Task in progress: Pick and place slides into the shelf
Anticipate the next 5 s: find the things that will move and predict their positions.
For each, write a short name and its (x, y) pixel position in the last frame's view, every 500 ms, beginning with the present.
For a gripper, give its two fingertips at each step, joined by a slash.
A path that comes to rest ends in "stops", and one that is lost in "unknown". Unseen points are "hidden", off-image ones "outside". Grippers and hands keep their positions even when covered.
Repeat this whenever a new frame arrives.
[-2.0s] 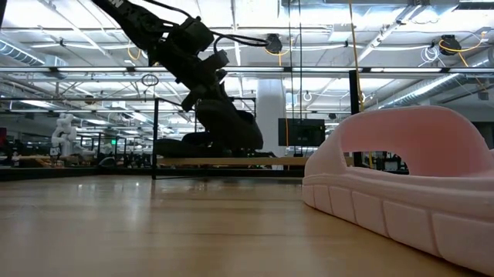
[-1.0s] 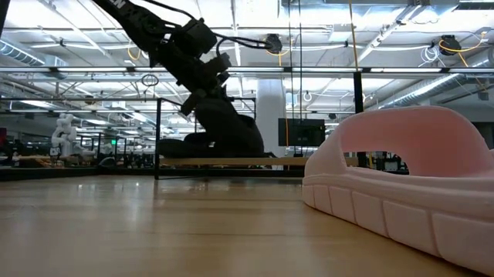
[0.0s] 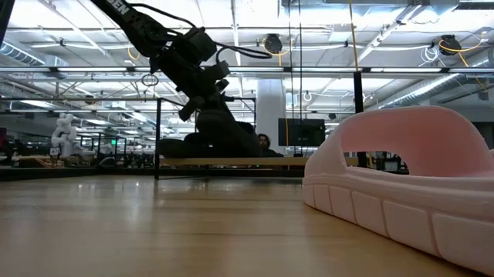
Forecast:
robot's left gripper: (238, 122)/(238, 122) (237, 122)/(236, 123) (234, 129)/(233, 130) (233, 129)/(231, 131) (231, 130)/(229, 133) (234, 127)/(231, 129) (234, 105)/(232, 106) outside outside outside outside

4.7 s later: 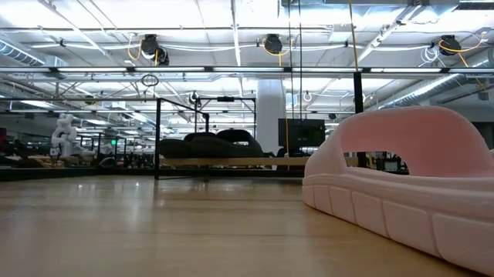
pink slide sandal: (417, 186) (417, 186) (417, 186) (417, 186) (417, 186) (417, 189) (403, 189) (382, 180) (310, 77) (229, 19) (251, 65)
robot's right gripper: outside outside/(407, 8) (391, 35)/(373, 55) (385, 39)/(368, 58) (387, 49)/(369, 67) (385, 87)/(370, 96) (362, 104)/(352, 108) (338, 103)/(336, 103) (284, 30)/(284, 31) (247, 1)/(247, 1) (269, 59)/(269, 59)

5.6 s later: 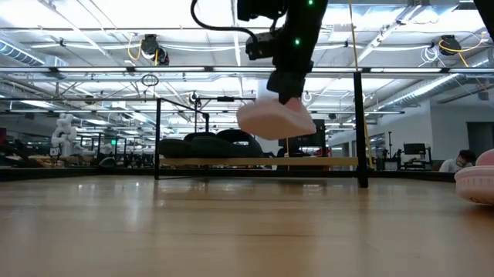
pink slide sandal: (276, 119) (275, 130) (274, 135) (272, 139) (271, 143) stops
robot's right gripper: (285, 100)/(285, 100) (284, 112)/(284, 112) (281, 114)/(281, 114) (282, 115)/(282, 115) (281, 127)/(281, 127) (278, 126)/(278, 126) (277, 129)/(278, 128) (277, 131)/(278, 127) (280, 134)/(282, 127) (274, 116)/(278, 108) (261, 29)/(262, 38)

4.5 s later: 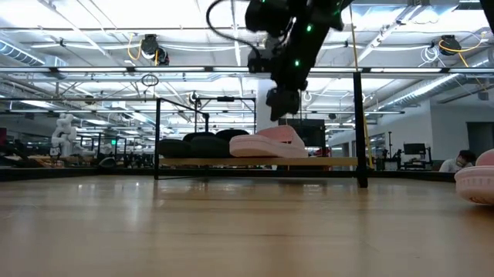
robot's right gripper: (274, 116)/(278, 108) (261, 29)/(262, 38) outside outside outside outside outside outside outside outside outside

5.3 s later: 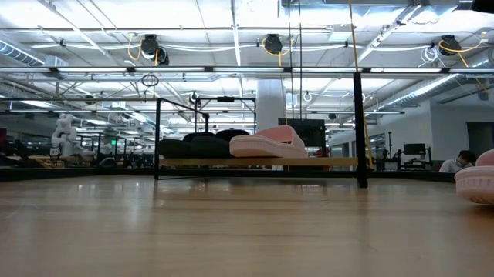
pink slide sandal: (485, 179) (485, 179) (480, 179) (475, 179) (415, 102) (332, 39) (281, 5) (276, 14) (272, 23) (279, 45) (291, 72)
robot's right gripper: outside outside outside outside outside outside outside (297, 23)/(297, 23) (297, 22)/(297, 22) (297, 54)/(297, 54) (305, 75)/(305, 75)

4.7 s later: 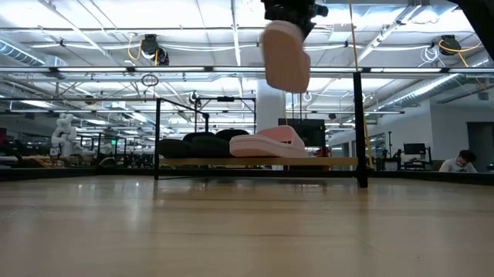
pink slide sandal: (286, 58) (295, 82) (303, 96) (308, 92) (314, 96) (320, 104) (326, 113) (327, 121) (326, 126) (328, 134) (330, 141)
robot's right gripper: (298, 58)/(298, 58) (310, 84)/(310, 84) (318, 93)/(318, 93) (321, 91)/(321, 91) (336, 93)/(336, 93) (344, 97)/(344, 97) (336, 100)/(336, 100) (339, 113)/(339, 113) (331, 116)/(331, 116) (336, 126)/(336, 126) (334, 127)/(334, 127)

